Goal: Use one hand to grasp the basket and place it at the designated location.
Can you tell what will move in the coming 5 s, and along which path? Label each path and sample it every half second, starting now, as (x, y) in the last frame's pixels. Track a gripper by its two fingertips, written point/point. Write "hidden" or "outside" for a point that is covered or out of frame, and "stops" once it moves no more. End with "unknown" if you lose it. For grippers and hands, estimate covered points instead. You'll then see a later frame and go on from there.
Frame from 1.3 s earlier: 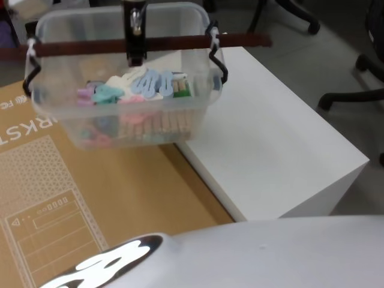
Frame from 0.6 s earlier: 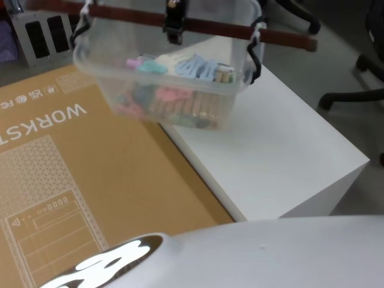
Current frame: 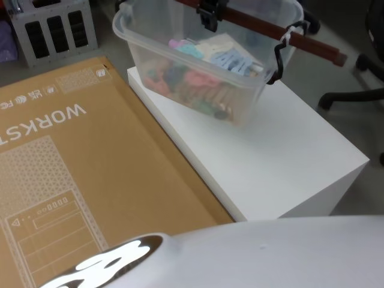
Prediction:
clear plastic basket with wooden handle: (205, 53) (237, 50) (267, 52) (269, 55) (264, 57) (259, 63) (257, 67) (257, 72) (257, 78) (256, 82) (256, 82)
robot's right gripper: (271, 37)/(262, 31) (303, 34)/(295, 27) (328, 40)/(321, 32) (327, 41)/(321, 33) (321, 45)/(316, 37) (315, 52)/(310, 44) (312, 57)/(307, 49) (312, 61)/(307, 53) (311, 71)/(306, 63) (310, 76)/(305, 68) (307, 83)/(303, 75)

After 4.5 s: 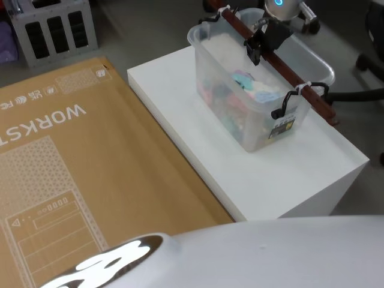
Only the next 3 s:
robot's right gripper: (310, 76)/(305, 68) (307, 83)/(303, 75) (307, 85)/(301, 74) (315, 86)/(299, 62) (318, 84)/(300, 52) (322, 72)/(303, 38) (326, 52)/(308, 16)

